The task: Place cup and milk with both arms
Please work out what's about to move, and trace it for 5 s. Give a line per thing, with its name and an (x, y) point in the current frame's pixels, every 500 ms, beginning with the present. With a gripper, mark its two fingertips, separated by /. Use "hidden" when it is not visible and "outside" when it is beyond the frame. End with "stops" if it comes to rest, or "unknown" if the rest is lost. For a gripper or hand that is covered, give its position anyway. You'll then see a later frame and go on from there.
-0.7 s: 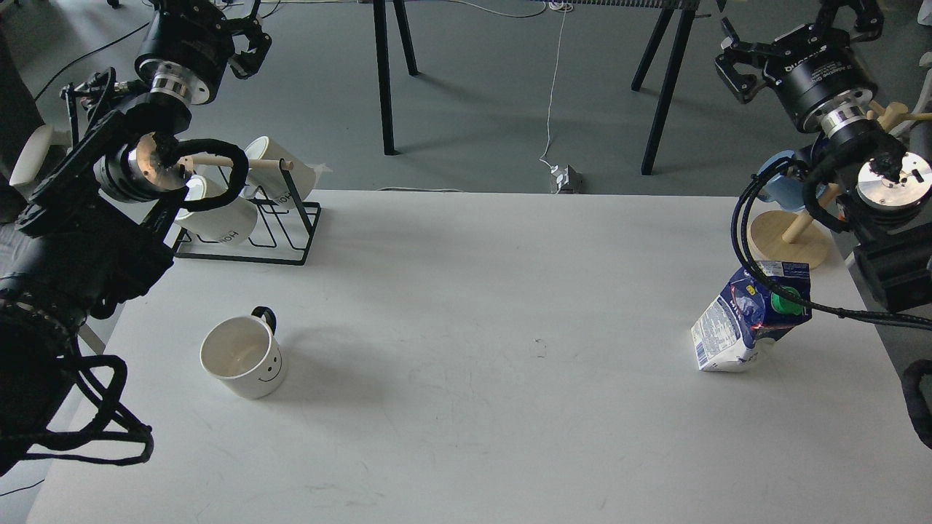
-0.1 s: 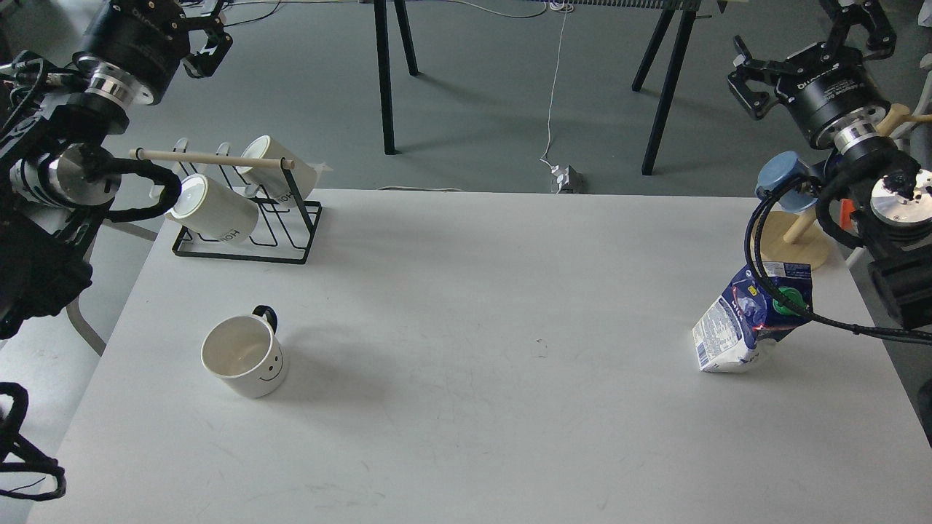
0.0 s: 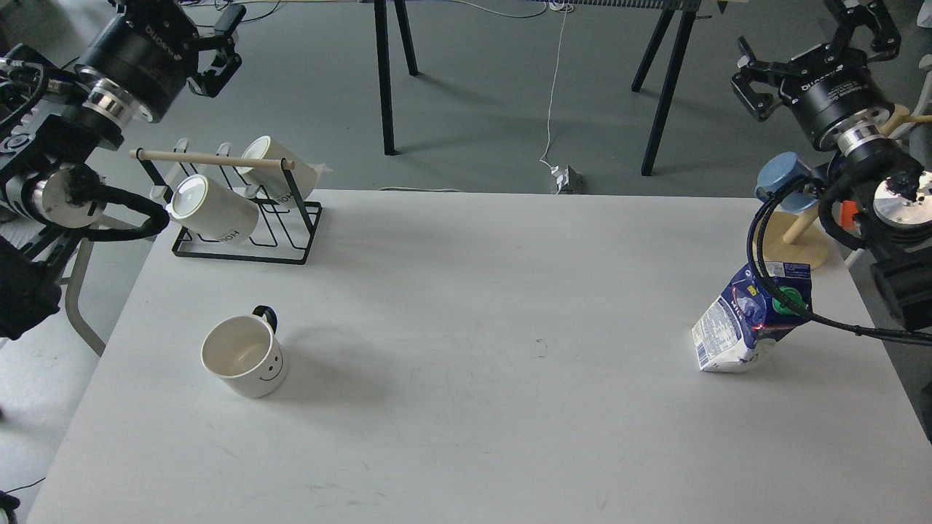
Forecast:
white smiley mug with black handle: (245, 355) (245, 355) (245, 355) (247, 356) (275, 337) (332, 293) (447, 331) (519, 373) (530, 380) stops
robot's left gripper: outside/(255, 36) (250, 188)/(225, 200) (205, 320)/(170, 297) (228, 338)/(205, 323) (228, 334)/(226, 333) (284, 264)/(283, 263) (453, 316)/(451, 313) (507, 354)/(503, 348) (534, 357)/(502, 317) (537, 145)/(486, 133) outside
robot's right gripper: (822, 8)/(745, 48) (847, 19)/(769, 59) (841, 66)/(767, 102) (847, 86)/(774, 122) (847, 86)/(774, 122) (859, 87)/(785, 122) (891, 66)/(812, 104) (906, 50)/(824, 90) (921, 24)/(836, 69) outside/(876, 26) outside/(901, 202)

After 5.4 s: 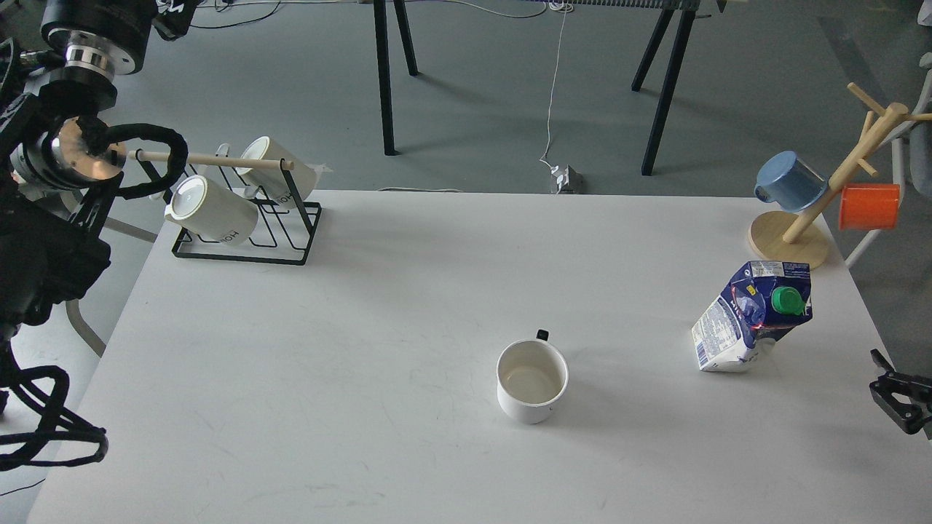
blue and white milk carton with green cap: (750, 316) (750, 316) (750, 316) (750, 315) (746, 317) (711, 334) (676, 352) (620, 357) (598, 353) (603, 363) (603, 363)
robot's right gripper: outside/(878, 364) (805, 411)/(742, 430) (803, 377)/(736, 393) (809, 345)/(741, 358) (788, 327)/(724, 339) (737, 327)/(706, 331) (711, 349)/(678, 356) (627, 362)/(594, 373) (622, 359)/(573, 377) (637, 372)/(577, 397) (648, 428)/(588, 459)

